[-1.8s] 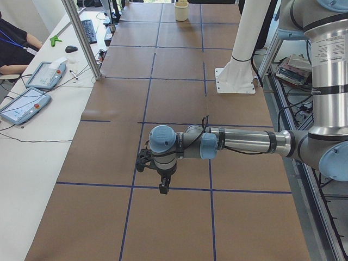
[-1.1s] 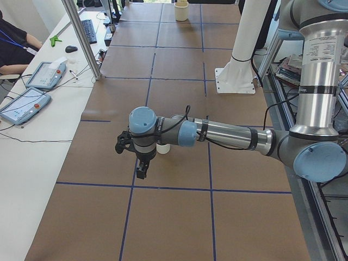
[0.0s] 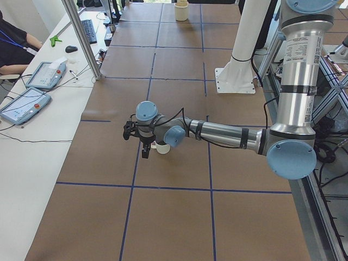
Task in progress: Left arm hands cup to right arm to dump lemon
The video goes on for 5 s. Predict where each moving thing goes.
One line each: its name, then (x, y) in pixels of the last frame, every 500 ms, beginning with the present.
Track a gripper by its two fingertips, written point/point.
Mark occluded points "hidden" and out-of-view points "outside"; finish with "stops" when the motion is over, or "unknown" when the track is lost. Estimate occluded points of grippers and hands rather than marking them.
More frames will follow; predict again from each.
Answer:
white cup: (162, 146) (162, 146) (162, 146) (161, 144) (160, 140) (158, 136) (157, 117) (156, 97) (157, 82) (159, 73) (163, 67)
robot's left gripper: (146, 157)/(150, 141) (156, 157)/(158, 143) (160, 155)/(162, 141) (162, 149)/(162, 145) (164, 143)/(164, 143) (160, 136)/(160, 136) (155, 119)/(155, 119) (159, 93)/(158, 92) (161, 78)/(161, 77) (165, 69)/(164, 69) (168, 63)/(168, 63)
robot's right gripper: (177, 4)/outside (177, 4)/outside (177, 4)/outside (177, 4)/outside (176, 3)/outside (171, 4)/outside (166, 12)/(160, 8) (163, 27)/(156, 23) (164, 41)/(156, 37) (169, 53)/(161, 47) (178, 59)/(169, 54)

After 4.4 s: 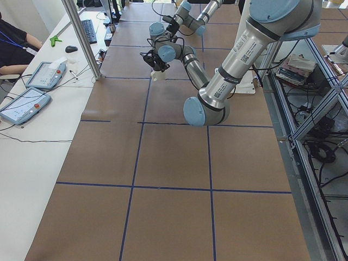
white cup: (158, 75) (162, 68) (166, 65) (170, 61) (173, 59) (174, 58) (173, 57) (167, 50) (161, 37) (160, 22) (169, 13)
robot's left gripper: (163, 72)/(163, 71) (167, 65)/(167, 64) (170, 61)/(170, 61) (175, 59)/(175, 58) (179, 55)/(178, 55) (181, 55)/(177, 51) (179, 61)/(171, 52) (174, 87)/(170, 77) (168, 106)/(171, 96) stops
robot's right gripper: (167, 49)/(158, 44) (176, 58)/(168, 53) (178, 60)/(170, 55) (178, 60)/(170, 55) (178, 60)/(170, 55) (179, 61)/(171, 56) (179, 62)/(171, 57) (175, 59)/(167, 54) (163, 46)/(159, 42) (163, 24)/(160, 20) (176, 12)/(172, 9)

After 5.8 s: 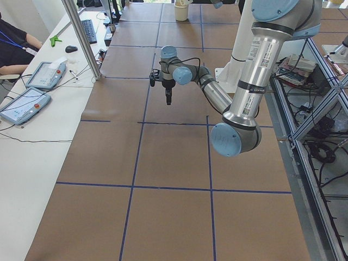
robot's right gripper: (188, 2)/(186, 4) outside/(184, 3) outside outside outside outside outside outside outside outside outside

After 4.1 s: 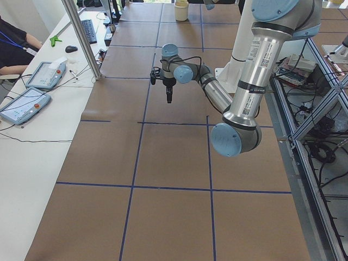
white cup: hidden hidden hidden (160, 7) (152, 21) (154, 40) hidden (166, 64) stops
robot's left gripper: (169, 103)/(170, 92) (169, 102)/(170, 92) (170, 102)/(170, 92) (173, 97)/(174, 87) (173, 88)/(172, 78) (171, 82)/(167, 72) (170, 74)/(164, 64) (171, 67)/(164, 57) (175, 64)/(169, 54) (176, 67)/(169, 58) (174, 70)/(169, 60)
robot's right gripper: outside outside outside (161, 7)/(157, 6) (154, 30)/(150, 26) (156, 47)/(152, 40) (166, 61)/(162, 53) (171, 67)/(166, 59) (171, 70)/(167, 61) stops

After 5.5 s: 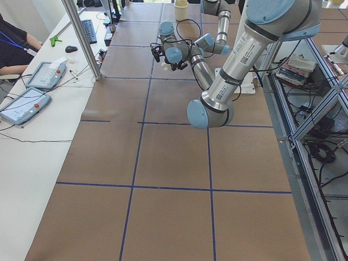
white cup: (168, 66) (168, 66) (168, 66) (168, 66) (168, 66) (166, 67) (162, 69) (157, 72) (153, 79) (149, 93) (152, 113)
robot's left gripper: (174, 69)/(170, 62) (173, 68)/(171, 64) (173, 68)/(172, 64) (173, 66)/(173, 66) (173, 66)/(173, 66) (173, 66)/(173, 65) (172, 66)/(172, 66) (166, 69)/(166, 69) (154, 78)/(154, 78) (149, 94)/(148, 93) (152, 113)/(152, 113)
robot's right gripper: (173, 70)/(168, 62) (173, 70)/(168, 62) (173, 70)/(168, 62) (172, 70)/(167, 62) (173, 70)/(168, 62) (173, 71)/(168, 62) (173, 71)/(168, 62) (174, 71)/(168, 62) (173, 70)/(168, 61) (170, 66)/(165, 58) (162, 66)/(157, 58)

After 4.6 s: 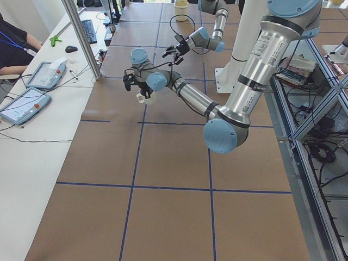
white cup: (148, 97) (153, 119) (159, 141) (163, 146) (166, 146) (166, 146) (166, 146) (166, 146) hidden hidden hidden
robot's left gripper: (149, 98)/(149, 97) (153, 119)/(153, 119) (159, 144)/(159, 143) (160, 149)/(160, 148) (166, 147)/(166, 147) (166, 148)/(167, 142) (162, 157)/(166, 142) (159, 179)/(165, 162) (167, 188)/(171, 168) (171, 190)/(174, 170) (171, 187)/(174, 167)
robot's right gripper: (169, 66)/(163, 58) (160, 64)/(156, 57) (156, 48)/(153, 42) (154, 24)/(151, 20) (157, 18)/(155, 14) (159, 17)/(156, 14) (163, 13)/(161, 9) (170, 7)/(167, 3) (177, 3)/outside (182, 4)/outside (182, 4)/outside

